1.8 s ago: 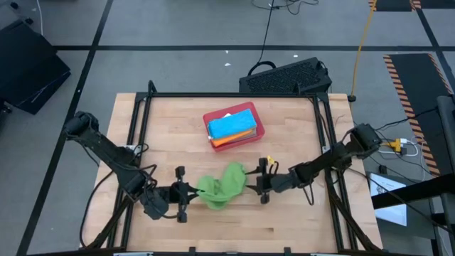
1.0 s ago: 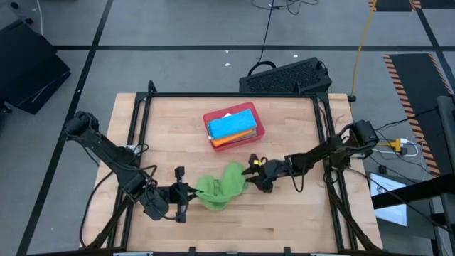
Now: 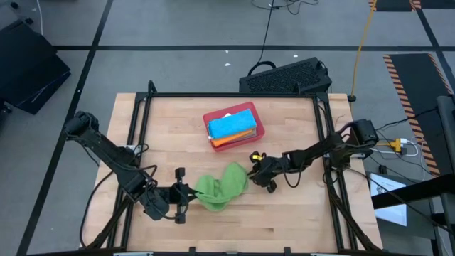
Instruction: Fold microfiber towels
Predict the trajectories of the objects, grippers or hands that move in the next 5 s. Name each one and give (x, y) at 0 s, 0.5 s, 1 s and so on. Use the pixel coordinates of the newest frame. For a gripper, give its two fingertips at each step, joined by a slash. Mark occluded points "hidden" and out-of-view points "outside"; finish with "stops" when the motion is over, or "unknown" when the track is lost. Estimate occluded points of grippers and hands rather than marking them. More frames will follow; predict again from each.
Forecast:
green microfiber towel: (223, 187) (223, 187) (223, 187) (223, 188) (234, 193) (242, 202) (239, 195) (230, 175) (228, 179) (231, 194) (235, 217)
robot's left gripper: (204, 194)/(204, 194) (204, 194)/(204, 195) (204, 195)/(204, 196) (204, 195)/(204, 195) (211, 196)/(211, 197) (203, 213)/(203, 214) (201, 203)/(201, 203) (197, 166)/(198, 167) (195, 176)/(196, 177) (203, 207)/(203, 208) (199, 205)/(199, 205)
robot's right gripper: (249, 178)/(247, 175) (248, 177)/(244, 171) (247, 176)/(244, 173) (249, 177)/(249, 177) (265, 173)/(265, 173) (286, 176)/(286, 176) (281, 182)/(281, 182) (267, 150)/(267, 150) (265, 158)/(265, 158) (265, 176)/(265, 176) (277, 185)/(277, 185)

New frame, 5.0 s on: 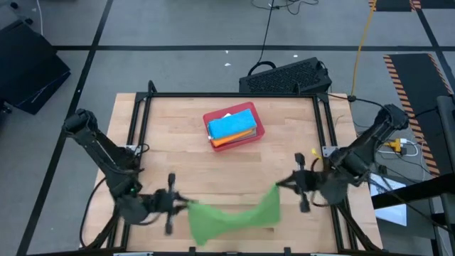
green microfiber towel: (235, 217) (228, 184) (228, 184) (227, 185) (226, 186) (226, 186) (226, 186) (227, 186) (227, 187) (226, 187) (222, 193)
robot's left gripper: (199, 205)/(199, 205) (198, 171)/(198, 172) (195, 176)/(195, 176) (196, 186)/(196, 186) (196, 194)/(196, 195) (193, 195)/(195, 201) (200, 193)/(201, 199) (226, 184)/(227, 190) (224, 178)/(225, 183) (223, 178)/(224, 183) (222, 183)/(223, 189)
robot's right gripper: (277, 185)/(277, 185) (265, 161)/(265, 161) (263, 167)/(263, 167) (265, 180)/(265, 180) (267, 191)/(267, 190) (269, 193)/(268, 188) (268, 186)/(268, 181) (275, 187)/(276, 181) (271, 192)/(271, 185) (269, 205)/(267, 200) (276, 207)/(274, 202)

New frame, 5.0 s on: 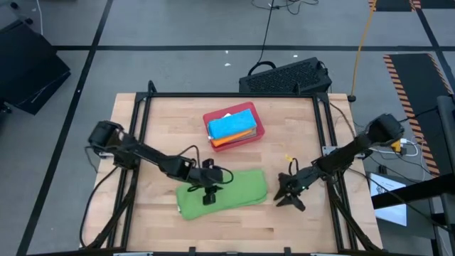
robot's left gripper: (222, 183)/(223, 189) (206, 198)/(206, 205) (187, 211)/(188, 218) (182, 213)/(183, 219) (188, 211)/(189, 218) (187, 218)/(187, 224) (187, 217)/(187, 221) (187, 215)/(187, 216) (182, 210)/(182, 210) (182, 215)/(182, 215) (184, 206)/(185, 214)
robot's right gripper: (276, 207)/(274, 202) (269, 195)/(267, 188) (267, 197)/(265, 191) (265, 198)/(263, 192) (266, 198)/(264, 192) (266, 198)/(264, 191) (265, 197)/(264, 191) (264, 193)/(264, 193) (263, 195)/(263, 195) (265, 199)/(264, 197) (262, 197)/(261, 192)

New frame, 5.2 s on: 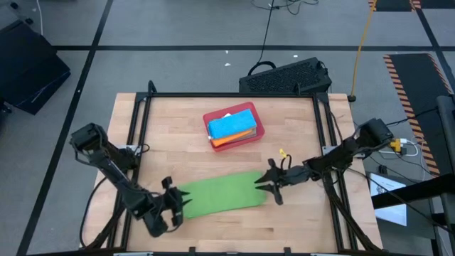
robot's left gripper: (190, 195)/(191, 201) (186, 185)/(187, 187) (193, 182)/(193, 182) (197, 185)/(197, 185) (184, 187)/(184, 188) (186, 185)/(186, 185) (189, 186)/(190, 194) (194, 197)/(195, 201) (189, 215)/(189, 217) (184, 217)/(184, 219) (179, 225)/(179, 227)
robot's right gripper: (255, 188)/(255, 184) (252, 183)/(252, 182) (249, 185)/(249, 184) (251, 201)/(251, 200) (257, 207)/(257, 207) (255, 206)/(255, 206) (256, 205)/(256, 205) (245, 187)/(245, 187) (242, 182)/(242, 182) stops

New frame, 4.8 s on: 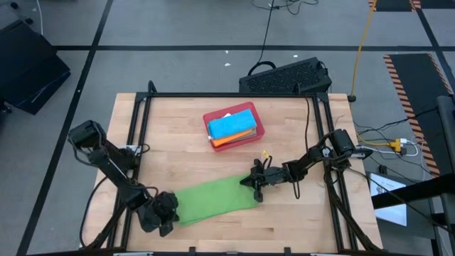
green microfiber towel: (215, 199) (215, 199) (217, 198) (217, 198) (218, 198) (218, 198) (219, 198) (218, 204) (217, 206) stops
robot's left gripper: (178, 218)/(179, 220) (181, 226)/(181, 228) (195, 197)/(195, 201) (227, 187)/(229, 198) (256, 193)/(260, 207) (258, 197)/(262, 207) (259, 199)/(259, 200) (257, 215)/(257, 216) (254, 224)/(254, 225) stops
robot's right gripper: (242, 182)/(242, 181) (241, 183)/(241, 182) (246, 185)/(246, 185) (267, 177)/(267, 176) (276, 172)/(276, 171) (277, 171)/(277, 170) (275, 174)/(275, 174) (272, 196)/(269, 188) (267, 213)/(262, 204) (265, 217)/(260, 209) (261, 214)/(258, 207)

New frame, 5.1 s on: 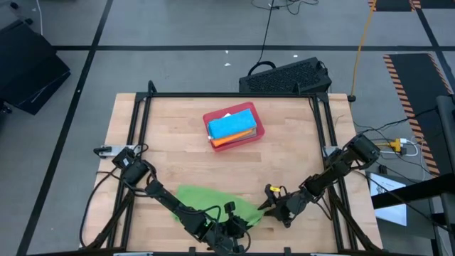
green microfiber towel: (218, 208) (217, 207) (233, 197) (253, 157) (250, 159) (234, 182) (230, 190) stops
robot's left gripper: (254, 224)/(254, 225) (247, 221)/(247, 221) (250, 190)/(250, 191) (260, 151)/(260, 152) (251, 160)/(250, 161) (240, 205)/(240, 206) (226, 206)/(226, 206) (222, 193)/(222, 193) (221, 186)/(221, 187) (214, 173)/(217, 179) (223, 170)/(226, 178)
robot's right gripper: (261, 213)/(258, 209) (258, 210)/(258, 210) (268, 181)/(268, 181) (282, 141)/(282, 141) (277, 160)/(277, 160) (270, 205)/(269, 204) (253, 197)/(253, 196) (245, 178)/(244, 178) (243, 174)/(243, 173) (242, 172)/(242, 164) (243, 179)/(242, 174)

